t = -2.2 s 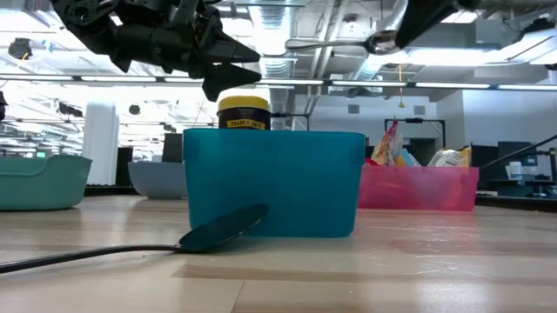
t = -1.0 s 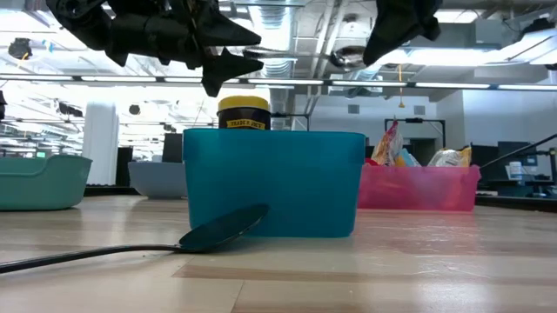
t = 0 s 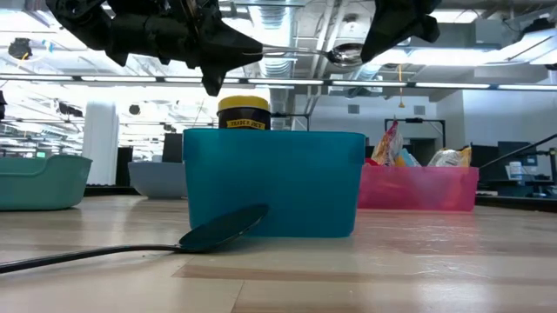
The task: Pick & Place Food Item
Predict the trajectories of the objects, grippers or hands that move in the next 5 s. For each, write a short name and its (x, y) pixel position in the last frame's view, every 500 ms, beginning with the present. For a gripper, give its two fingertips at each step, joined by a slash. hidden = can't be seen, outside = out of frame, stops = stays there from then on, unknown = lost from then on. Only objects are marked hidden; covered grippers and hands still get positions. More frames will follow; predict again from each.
silver metal spoon: (308, 52) (308, 54) (311, 58) (268, 74) (226, 89) (197, 86) (172, 78) (126, 87) (81, 96) (91, 104) (116, 111)
mint green plastic bin: (21, 183) (21, 183) (21, 183) (21, 183) (21, 183) (21, 183) (21, 183) (21, 183) (21, 183) (40, 183) (64, 183)
robot's left gripper: (262, 56)/(262, 49) (262, 54)/(262, 53) (262, 59)/(262, 58) (249, 67)/(249, 67) (190, 68)/(190, 68) (172, 59)/(172, 59) (137, 48)/(137, 48) (89, 59)/(89, 59) (65, 45)/(65, 45) (70, 58)/(70, 58) (93, 71)/(93, 71)
robot's right gripper: (366, 59)/(366, 59) (367, 59)/(367, 59) (365, 57)/(369, 61) (377, 34)/(382, 42) (384, 31)/(389, 36) (375, 39)/(382, 41) stops

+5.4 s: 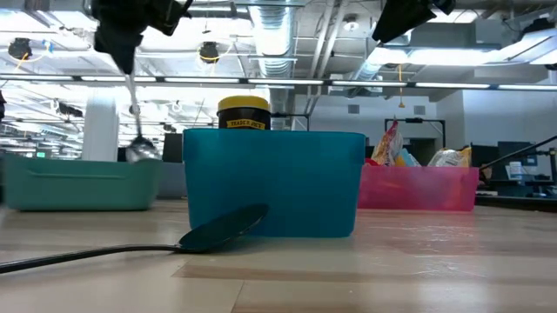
silver metal spoon: (136, 117) (149, 132) (160, 132) (158, 130) (154, 133) (150, 141) (146, 150) (144, 157) (150, 159) (157, 162) (164, 164)
mint green plastic bin: (83, 183) (111, 183) (117, 183) (125, 183) (125, 183) (131, 181) (137, 179) (144, 178) (153, 182) (163, 185) (171, 184)
robot's left gripper: (130, 75)/(130, 75) (143, 89)/(143, 89) (153, 90)/(153, 89) (149, 87)/(149, 86) (147, 91)/(147, 91) (138, 95)/(139, 95) (109, 105)/(109, 104) (108, 129)/(108, 128) (118, 131)/(118, 130) (128, 131)/(128, 131) (138, 138)/(138, 137)

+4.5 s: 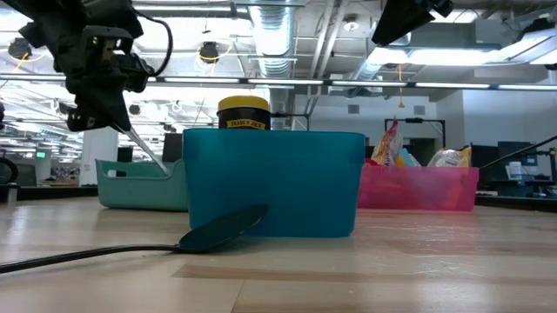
silver metal spoon: (157, 162) (164, 164) (164, 165) (164, 165) (164, 165) (160, 168) (155, 172) (151, 176) stops
robot's left gripper: (128, 131)/(128, 131) (138, 138)/(138, 137) (140, 143)/(141, 140) (141, 145)/(143, 142) (141, 145)/(143, 142) (141, 147)/(144, 139) (151, 145)/(156, 133) (159, 132)/(161, 124) (199, 62)/(198, 60) (223, 12)/(223, 12) (233, 25)/(233, 25)

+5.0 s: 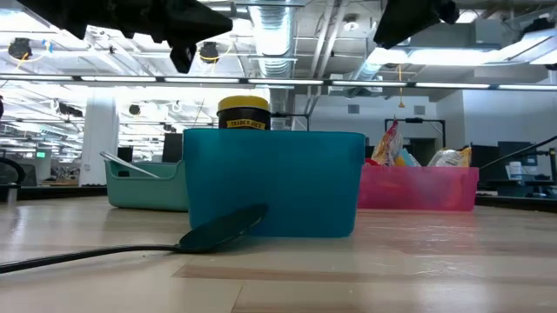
robot's left gripper: (233, 25)/(233, 25) (228, 18)/(228, 17) (180, 1)/outside (73, 98)/(73, 97) outside outside outside outside outside outside outside
robot's right gripper: (377, 42)/(384, 47) (399, 10)/(405, 23) (410, 20)/(413, 31) (391, 49)/(395, 55) (385, 52)/(388, 57) stops

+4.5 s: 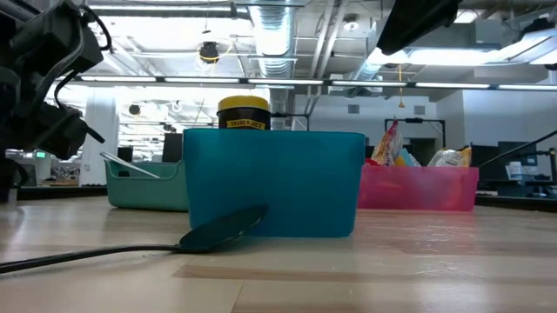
teal plastic fork: hidden hidden hidden (21, 42) (93, 38) (151, 40) (201, 44) (232, 44) (234, 41) (236, 37) (245, 31)
robot's left gripper: outside outside outside (42, 78)/(41, 77) (151, 75)/(151, 74) (189, 47)/(189, 47) (198, 54)/(198, 54) (200, 47)/(200, 47) (196, 35)/(197, 34) (201, 35)/(201, 35) (209, 31)/(209, 31)
robot's right gripper: (381, 50)/(385, 55) (381, 50)/(385, 55) (381, 50)/(384, 54) (376, 53)/(377, 55) (369, 61)/(372, 63) (370, 61)/(372, 62) (363, 59)/(367, 62) (317, 60)/(323, 65) (304, 75)/(310, 79) (298, 77)/(305, 83) (307, 40)/(312, 52)

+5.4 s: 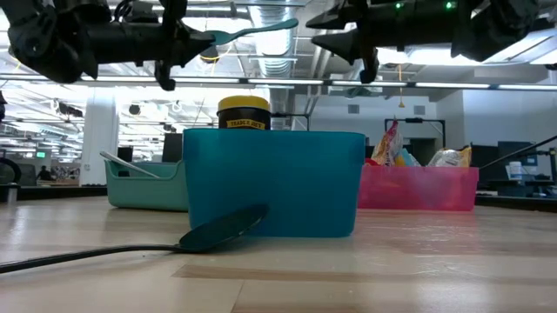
teal plastic fork: (249, 31) (268, 29) (272, 29) (272, 29) (272, 30) (272, 30) (272, 30) (274, 32) (277, 33) (295, 45) (322, 70)
robot's left gripper: (213, 39)/(213, 39) (232, 38)/(233, 37) (235, 39)/(235, 39) (236, 41)/(236, 40) (236, 41)/(236, 41) (236, 41)/(236, 41) (236, 41)/(236, 40) (237, 43)/(237, 41) (244, 66)/(248, 52) (251, 79)/(253, 64) (252, 76)/(252, 61)
robot's right gripper: (307, 27)/(311, 40) (308, 14)/(312, 27) (310, 13)/(314, 26) (309, 10)/(312, 20) (306, 18)/(308, 22) (308, 22)/(308, 23) (308, 22)/(308, 23) (308, 23)/(309, 24) (311, 25)/(311, 26) (328, 23)/(328, 24) (353, 45)/(353, 46)

